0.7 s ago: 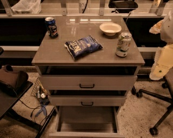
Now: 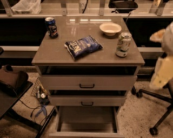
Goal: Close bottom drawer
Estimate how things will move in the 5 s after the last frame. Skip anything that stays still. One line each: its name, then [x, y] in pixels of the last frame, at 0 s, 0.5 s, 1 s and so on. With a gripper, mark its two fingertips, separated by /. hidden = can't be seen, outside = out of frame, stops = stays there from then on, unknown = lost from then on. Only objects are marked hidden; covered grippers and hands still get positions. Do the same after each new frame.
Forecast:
robot gripper: [150, 39]/[151, 88] [145, 67]/[149, 113] [141, 95]/[146, 137] [135, 101]/[140, 137] [130, 108]/[135, 137] [125, 115]/[129, 137] [117, 122]/[122, 137] [110, 128]/[115, 137] [107, 134]/[109, 137] [106, 137]/[106, 137] [106, 137]/[106, 137]

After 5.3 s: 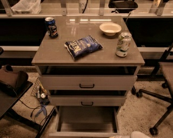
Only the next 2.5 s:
gray drawer with black handle: [87, 123] [87, 122] [87, 121] [87, 120] [87, 119] [87, 114]
robot gripper: [106, 137]/[106, 137] [103, 137]/[104, 137] [101, 137]/[101, 137] [98, 137]/[98, 137] [96, 134]/[96, 136] [93, 127]/[93, 129]

